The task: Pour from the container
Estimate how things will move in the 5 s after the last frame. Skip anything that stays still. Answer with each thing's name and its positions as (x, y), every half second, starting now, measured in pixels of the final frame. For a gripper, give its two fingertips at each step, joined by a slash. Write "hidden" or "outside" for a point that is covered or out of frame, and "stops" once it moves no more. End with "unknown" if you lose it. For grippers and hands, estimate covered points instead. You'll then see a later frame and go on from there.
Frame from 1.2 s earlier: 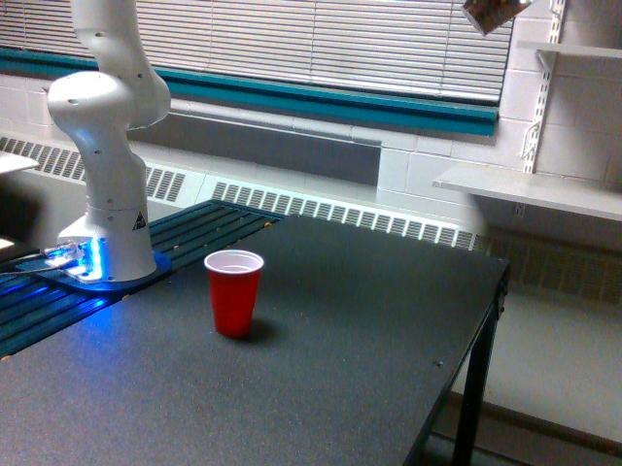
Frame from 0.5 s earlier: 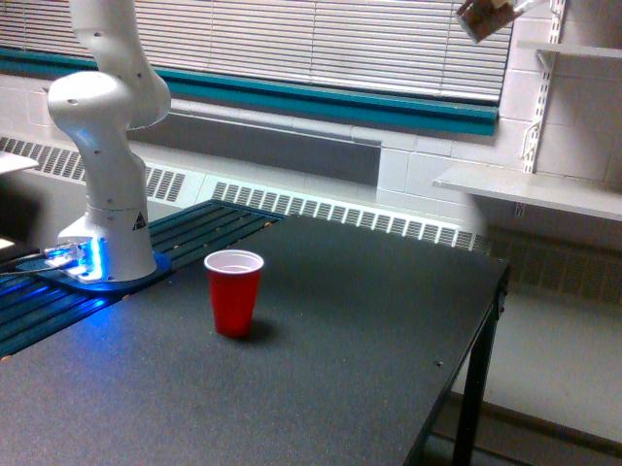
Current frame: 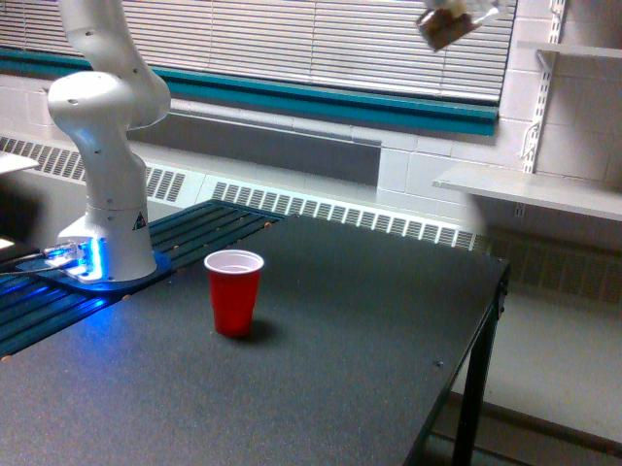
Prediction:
clear plastic cup: (462, 16) (404, 25) (337, 49) (284, 76) (250, 95) (236, 107) (222, 119) (221, 135) (216, 147) (214, 159) (219, 172)
brown almonds: (446, 28) (388, 39) (322, 64) (267, 89) (232, 108) (218, 119) (204, 131) (204, 144) (200, 155) (199, 166) (209, 182)
gripper: (456, 22)/(455, 23) (396, 35)/(396, 36) (334, 64)/(335, 65) (280, 90)/(282, 91) (245, 111)/(248, 111) (224, 122)/(227, 122) (218, 133)/(221, 133) (219, 150)/(221, 149) (213, 157)/(216, 157) (209, 168)/(212, 167) (213, 187)/(216, 186)

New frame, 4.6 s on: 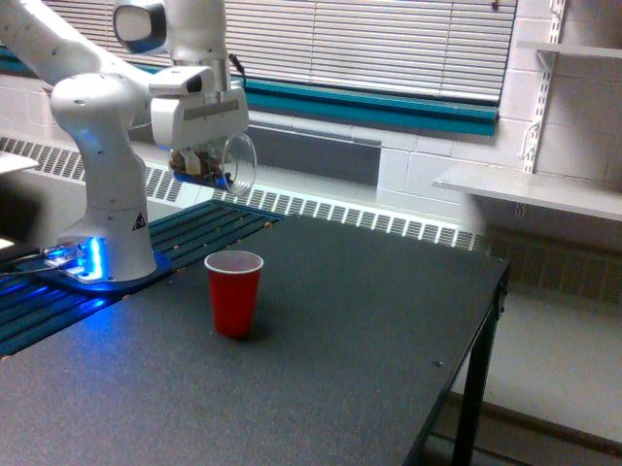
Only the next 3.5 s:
clear plastic cup: (214, 161) (221, 174) (226, 182) (214, 177) (207, 184) (201, 191) stops
brown almonds: (199, 169) (211, 185) (225, 199) (225, 209) (226, 234) (228, 259) (234, 275) (238, 284)
gripper: (210, 172)/(213, 171) (214, 190)/(217, 189) (221, 190)/(223, 189) (209, 186)/(213, 185) (194, 185)/(197, 184) (196, 198)/(199, 197) stops

